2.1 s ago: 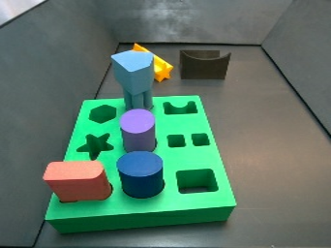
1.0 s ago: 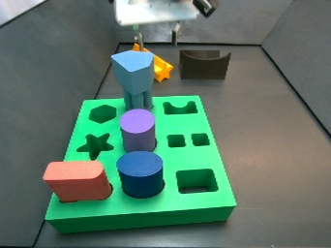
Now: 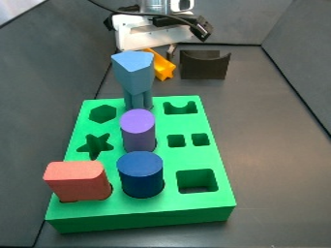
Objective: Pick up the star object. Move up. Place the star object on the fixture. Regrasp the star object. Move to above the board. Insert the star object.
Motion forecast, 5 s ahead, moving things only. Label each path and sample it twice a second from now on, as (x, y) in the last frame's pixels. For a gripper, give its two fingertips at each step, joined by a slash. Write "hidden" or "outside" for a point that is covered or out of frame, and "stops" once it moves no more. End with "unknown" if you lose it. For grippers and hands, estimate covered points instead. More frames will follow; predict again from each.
yellow star peg: (155, 62) (153, 62) (154, 59) (155, 44) (157, 28) (160, 14) (166, 4) (181, 6) (194, 8) (199, 8) (203, 8)
gripper: (164, 68)/(153, 70) (163, 68)/(151, 71) (165, 65)/(154, 67) (165, 51)/(153, 54) (166, 35)/(153, 37) (166, 9)/(151, 11) (177, 12)/(161, 13) (190, 16)/(174, 16) (201, 17)/(186, 17) (217, 8)/(201, 9) (219, 7)/(203, 8)

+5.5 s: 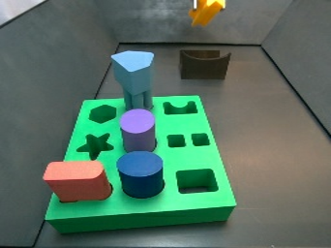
yellow star peg: (207, 8) (207, 23) (207, 37) (207, 44) (206, 47) stops
gripper: (218, 12)/(202, 12) (214, 41)/(200, 41) (215, 49)/(200, 48) (223, 50)/(195, 49) (230, 33)/(196, 32) (236, 4)/(199, 4) outside outside outside outside outside

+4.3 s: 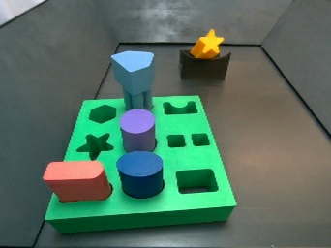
yellow star peg: (206, 47) (206, 47) (206, 47) (206, 47) (206, 47) (206, 47) (206, 47) (218, 24) (227, 6) hidden hidden
gripper: outside outside outside outside (235, 4)/(198, 3) (230, 33)/(195, 34) (219, 52)/(200, 52) (230, 29)/(214, 29) outside outside outside

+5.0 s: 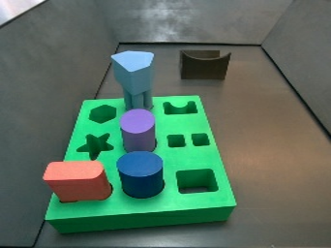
yellow star peg: hidden hidden (155, 1) (154, 4) (151, 6) (128, 16) (102, 28) (88, 46) (79, 66) (82, 89) (85, 100)
gripper: outside outside outside outside outside outside outside (90, 17)/(55, 8) (88, 55)/(63, 43) (87, 79)/(66, 66) (87, 95)/(68, 81)

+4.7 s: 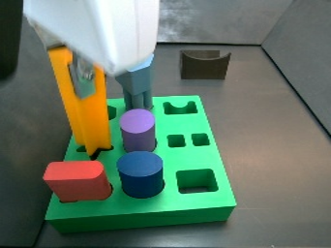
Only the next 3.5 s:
yellow star peg: (84, 98) (86, 102) (88, 105) (89, 105) (94, 107) (95, 109) (91, 109) (92, 113)
green shape board: (141, 162) (142, 164) (144, 166) (145, 166) (152, 169) (157, 171) (156, 171) (157, 175)
red rounded block: (79, 181) (80, 184) (81, 187) (82, 187) (91, 191) (96, 193) (93, 192) (92, 194)
dark blue oval peg: (141, 174) (143, 176) (145, 178) (146, 179) (155, 181) (161, 184) (159, 184) (159, 189)
purple cylinder: (138, 131) (140, 132) (141, 134) (142, 134) (148, 136) (154, 138) (153, 138) (155, 142)
light blue three-prong peg: (134, 79) (135, 80) (136, 81) (136, 81) (142, 83) (147, 84) (147, 84) (152, 87)
gripper: (87, 94)/(68, 79) (86, 97)/(67, 82) (92, 99)/(72, 84) (93, 99)/(71, 86) (98, 101)/(74, 89) (103, 103)/(80, 91) (95, 101)/(74, 89) (94, 108)/(72, 96)

